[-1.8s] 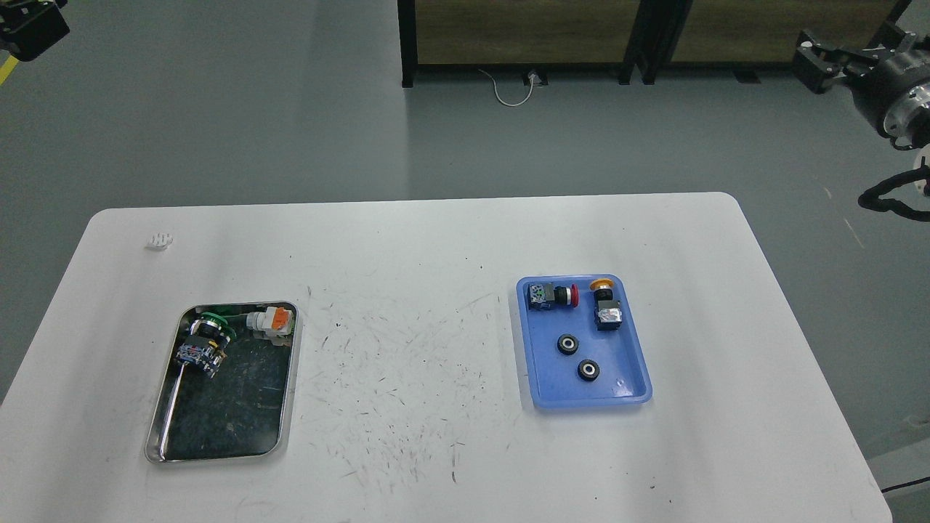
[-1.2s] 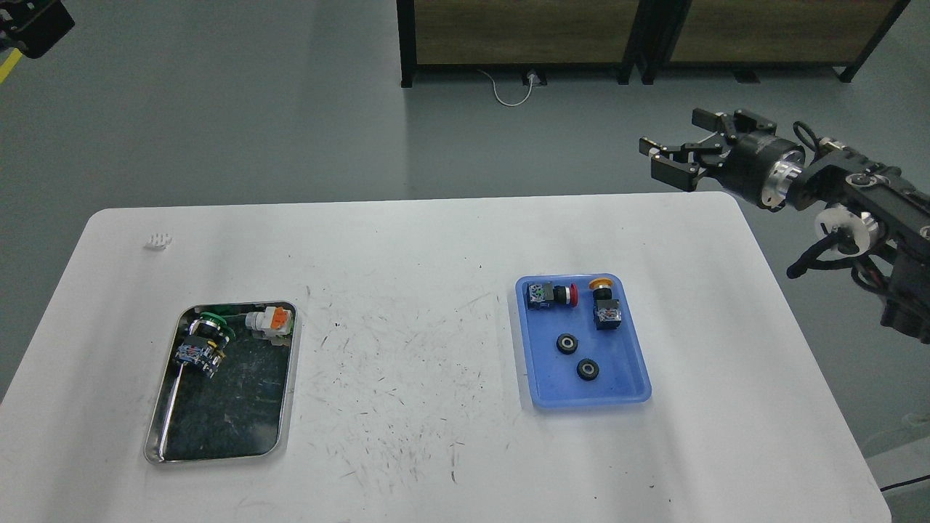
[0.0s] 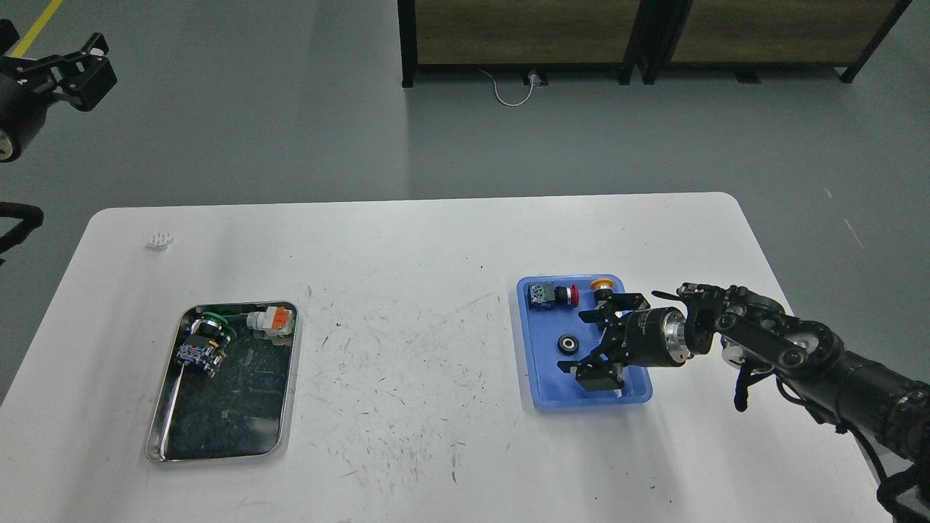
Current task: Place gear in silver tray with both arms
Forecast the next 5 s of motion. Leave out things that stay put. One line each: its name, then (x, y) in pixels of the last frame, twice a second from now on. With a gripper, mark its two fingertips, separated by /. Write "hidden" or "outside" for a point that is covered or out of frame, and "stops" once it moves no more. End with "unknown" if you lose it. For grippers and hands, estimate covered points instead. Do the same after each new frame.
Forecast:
small black gear: (567, 344) (567, 344) (567, 344) (567, 344) (547, 317) (468, 353) (440, 380) stops
robot's left gripper: (52, 7)/(81, 77) (50, 7)/(79, 78) (50, 8)/(78, 78) (50, 9)/(78, 79) (49, 10)/(77, 80) (52, 11)/(80, 82) (57, 18)/(82, 88) (58, 23)/(81, 92) (113, 49)/(126, 112) (295, 205)/(283, 248) (401, 307)/(384, 346)
robot's right gripper: (559, 304)/(588, 338) (554, 311)/(578, 339) (560, 314)/(575, 331) (566, 318)/(571, 324) (551, 296)/(555, 300) (456, 334)/(461, 337) (424, 349)/(450, 362) (431, 291)/(463, 318) (568, 89)/(572, 143) (756, 12)/(734, 77) (792, 9)/(767, 75)

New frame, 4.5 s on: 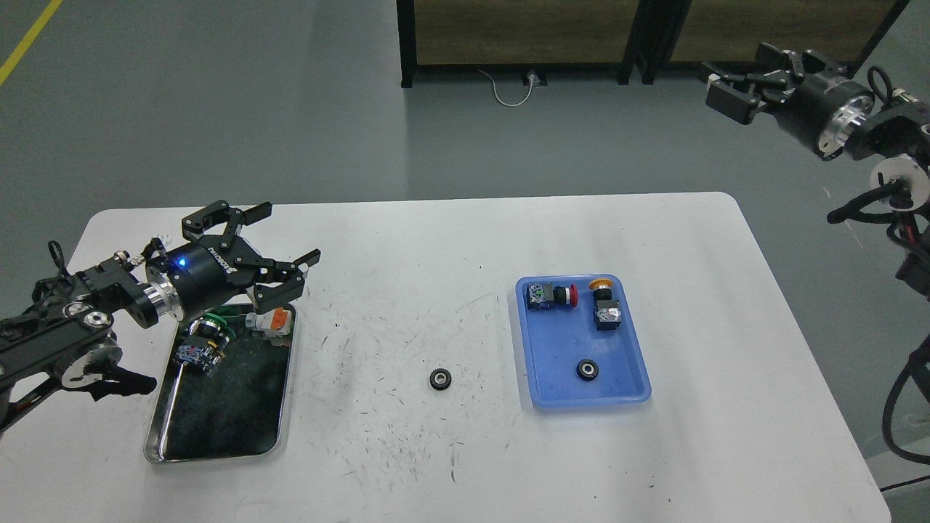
small black gear: (440, 379) (440, 379) (440, 379) (440, 379) (440, 379) (440, 379) (440, 379) (442, 379) (430, 341) (327, 329) (263, 356)
robot's left gripper: (311, 218)/(298, 260) (405, 313)/(388, 352) (446, 344)/(425, 381) (452, 352)/(432, 386) (451, 363)/(435, 389) (451, 362)/(436, 385) (450, 368)/(437, 387) (451, 374)/(444, 384) (437, 334)/(430, 344) (329, 319)/(322, 330) (276, 348)/(269, 360)
robot's right gripper: (763, 11)/(741, 75) (792, 10)/(767, 75) (789, 16)/(767, 80) (786, 23)/(765, 87) (784, 24)/(763, 88) (783, 27)/(763, 90) (782, 28)/(762, 91) (784, 27)/(763, 90) (783, 38)/(764, 100) (750, 52)/(735, 112) (638, 122)/(643, 174)

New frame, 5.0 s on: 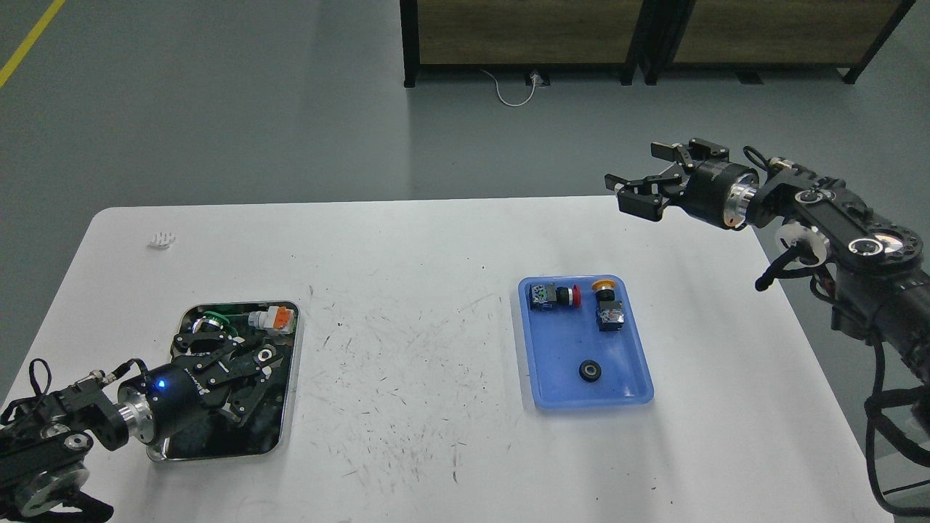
small black gear: (264, 354) (224, 398) (225, 412) stops
small black gear: (587, 370) (587, 370) (587, 370) (587, 370) (587, 370) (587, 370) (587, 370) (587, 369) (570, 363) (490, 351) (443, 374)
robot's left gripper: (277, 346)/(271, 358) (239, 384)/(228, 405) (226, 386)/(206, 429) (218, 352)/(203, 396) (199, 331)/(186, 376) (195, 329)/(182, 374) (194, 328)/(181, 373) (193, 328)/(180, 373) (190, 328)/(176, 373) (180, 315)/(167, 361) (171, 294)/(163, 342)
robot's right gripper: (643, 118)/(647, 170) (585, 191)/(601, 236) (577, 229)/(594, 272) (589, 280)/(612, 319) (581, 324)/(610, 359) (579, 333)/(605, 364) (573, 334)/(594, 360) (582, 341)/(593, 354) (575, 325)/(583, 336) (488, 307)/(499, 316) (421, 351)/(437, 359)

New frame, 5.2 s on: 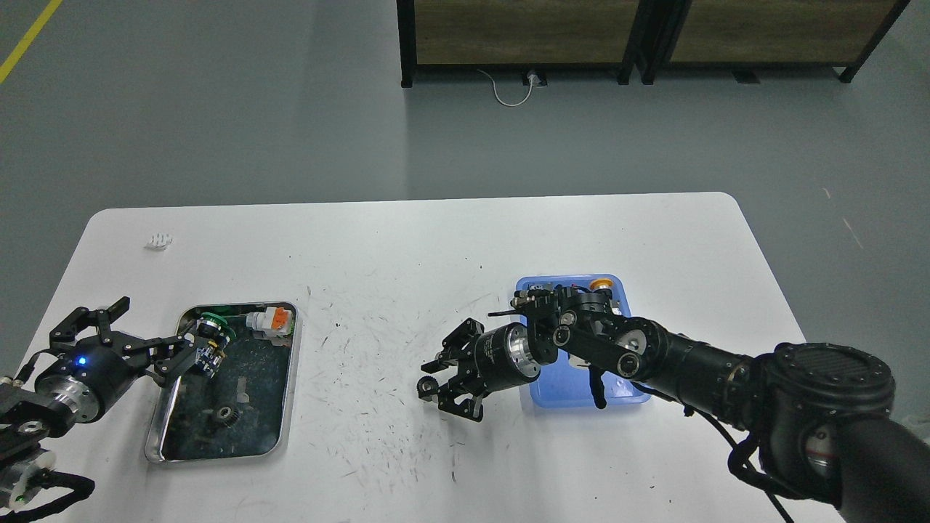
small black gear: (427, 388) (432, 384) (432, 384) (432, 384) (432, 384) (432, 384) (432, 384) (431, 378) (402, 354) (325, 356) (249, 362)
robot's left gripper: (168, 293)/(159, 341) (163, 286)/(155, 334) (215, 213)/(208, 259) (410, 317)/(396, 358) (432, 364)/(414, 404) (440, 362)/(421, 399) (444, 367)/(429, 392) (444, 374)/(438, 384) (411, 343)/(407, 351) (274, 317)/(269, 327) (260, 350)/(256, 361)
robot's right gripper: (408, 354)/(439, 367) (422, 300)/(455, 322) (595, 128)/(604, 174) (788, 47)/(776, 105) (788, 49)/(777, 107) (787, 50)/(775, 108) (787, 50)/(776, 108) (791, 51)/(779, 109) (789, 56)/(777, 114) (770, 63)/(759, 120) (760, 65)/(750, 121)

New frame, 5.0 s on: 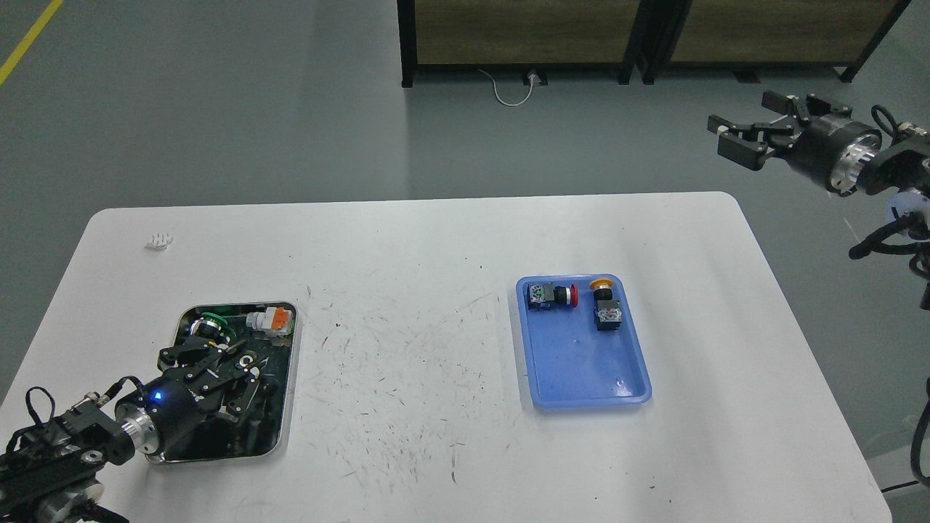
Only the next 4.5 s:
robot's left gripper: (260, 350)/(255, 361) (260, 351)/(250, 377) (256, 338)/(245, 374) (256, 346)/(242, 389) (256, 345)/(244, 385) (264, 358)/(259, 373) (248, 333)/(237, 378) (201, 260)/(199, 308) (131, 103)/(141, 166) (98, 11)/(123, 86)
robot's right gripper: (760, 65)/(750, 121) (755, 69)/(746, 125) (756, 68)/(746, 125) (756, 67)/(747, 124) (757, 65)/(747, 123) (758, 65)/(748, 123) (758, 63)/(748, 121) (772, 40)/(757, 101) (815, 16)/(789, 82) outside/(867, 22)

